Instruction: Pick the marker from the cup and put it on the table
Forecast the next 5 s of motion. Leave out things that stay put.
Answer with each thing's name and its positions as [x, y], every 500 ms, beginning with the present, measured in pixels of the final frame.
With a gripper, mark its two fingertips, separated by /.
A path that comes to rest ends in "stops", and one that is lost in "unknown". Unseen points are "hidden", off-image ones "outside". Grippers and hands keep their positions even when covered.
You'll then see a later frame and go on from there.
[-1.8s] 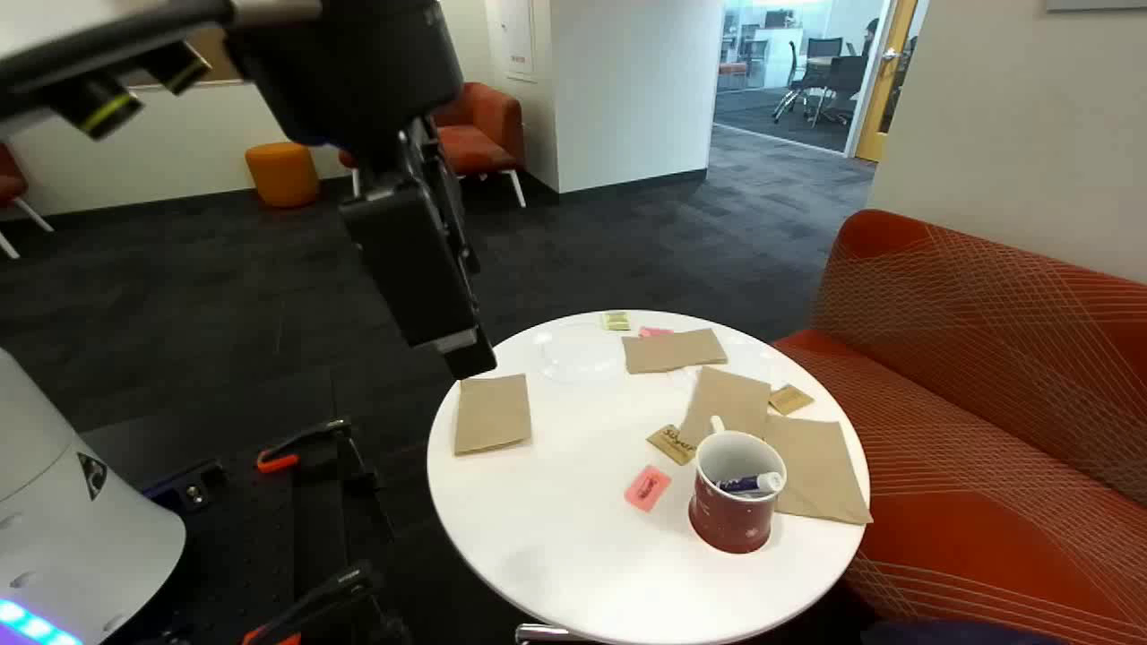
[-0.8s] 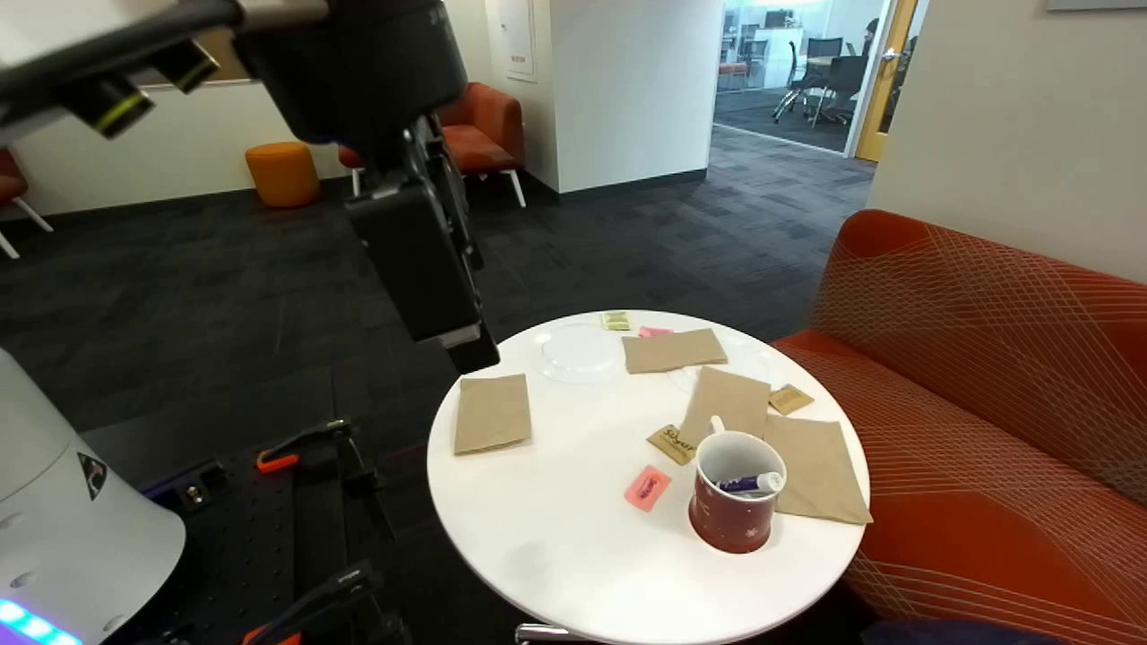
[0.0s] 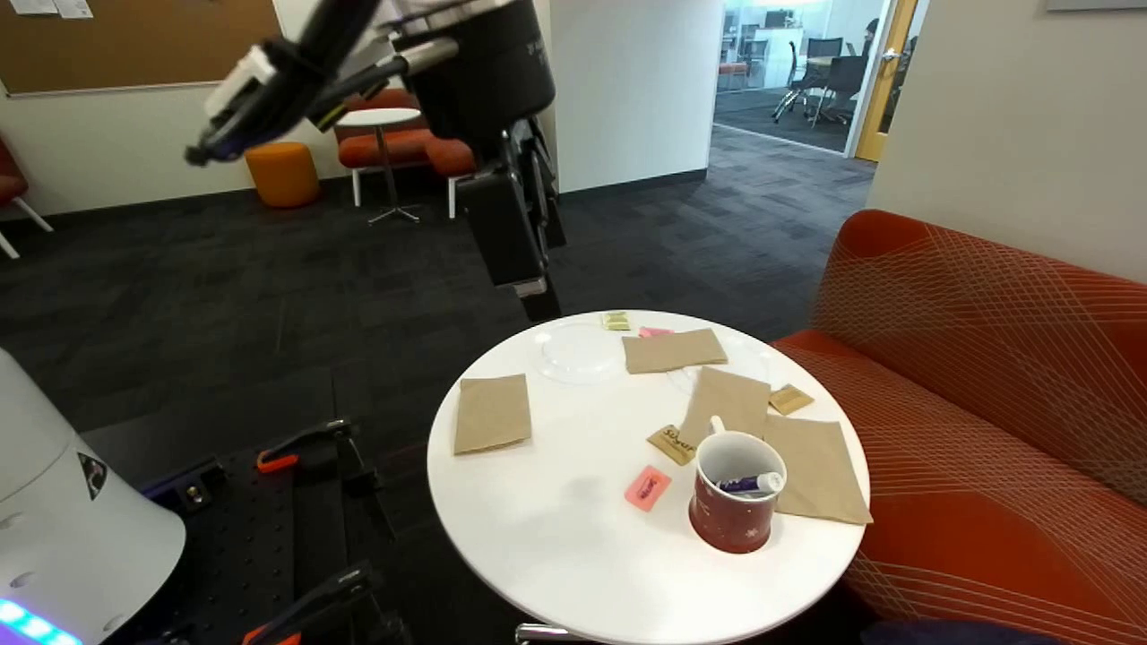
gripper: [553, 314]/[556, 248] [587, 311]/[604, 252] [640, 334]/[662, 275] [673, 372]/[702, 312] [694, 412]/[729, 352] [694, 417]/[729, 357] [690, 424]/[727, 364] [683, 425]/[719, 374] [714, 426]/[744, 383] [729, 440]/[755, 403] [730, 455]/[756, 419]

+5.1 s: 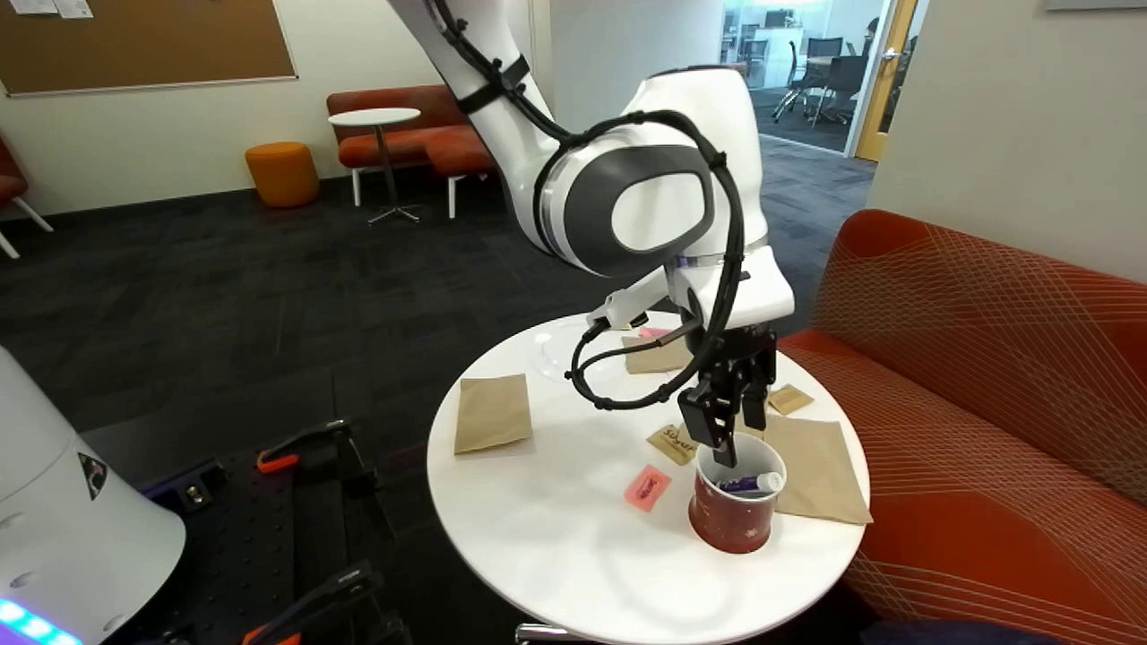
purple and white marker: [742, 486] [742, 486] [742, 486] [742, 486] [742, 486] [743, 485] [748, 483] [749, 469] [751, 437] [755, 389] [716, 344]
gripper: [729, 461]/[756, 426] [729, 478]/[755, 446] [733, 485]/[757, 456] [739, 482]/[762, 456] [741, 490]/[762, 464] [753, 488]/[762, 476] [757, 484]/[764, 474] [760, 475]/[768, 465] [762, 438]/[768, 427] [775, 381]/[779, 370] [737, 327]/[738, 316]

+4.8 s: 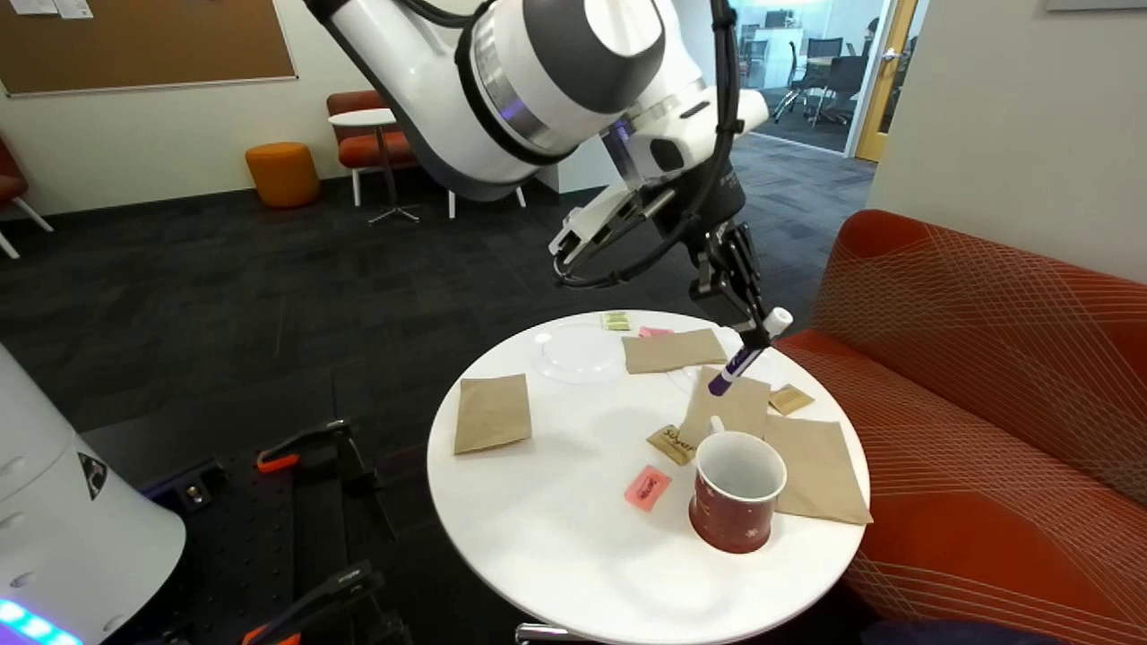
purple and white marker: [749, 353] [665, 331] [602, 331] [567, 335] [559, 348] [562, 352] [570, 365] [583, 380] [591, 392] [596, 402] [597, 403]
gripper: [761, 344]/[762, 333] [679, 319]/[678, 309] [609, 321]/[607, 311] [585, 324]/[581, 315] [580, 334]/[574, 326] [581, 343]/[575, 335] [591, 355]/[584, 348] [603, 374]/[596, 367] [612, 384]/[606, 378] [621, 390]/[605, 372] [637, 370]/[608, 340]

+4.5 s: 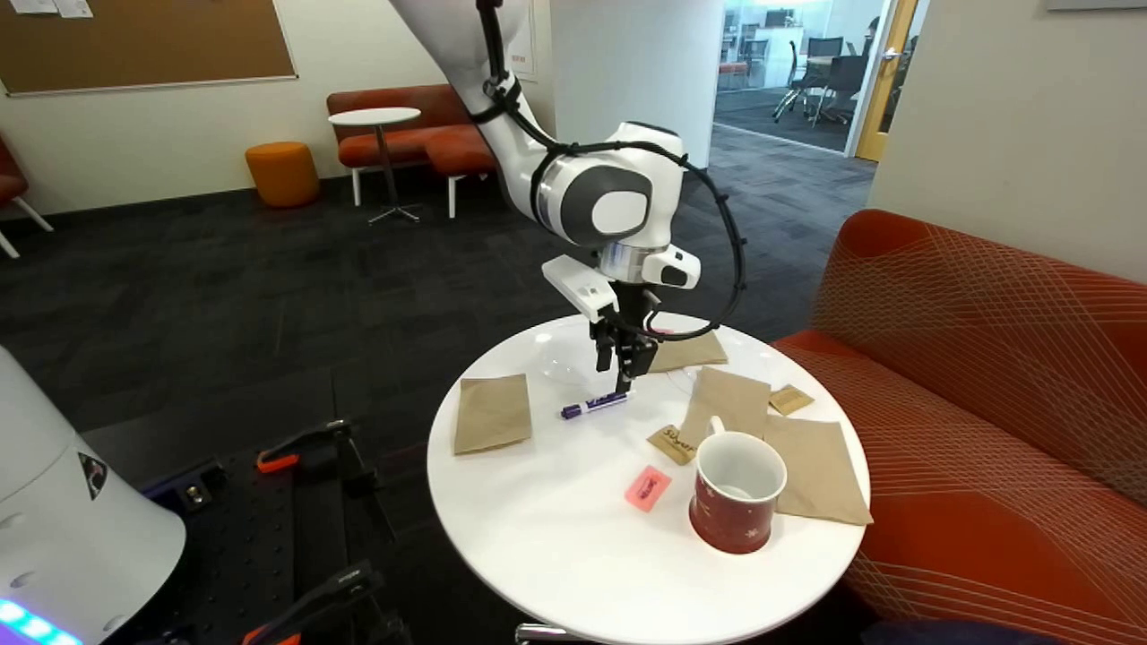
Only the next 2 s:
gripper: [623, 389]/[605, 371] [637, 368]/[609, 338] [642, 335]/[618, 303] [625, 304]/[606, 270] [597, 286]/[581, 252]

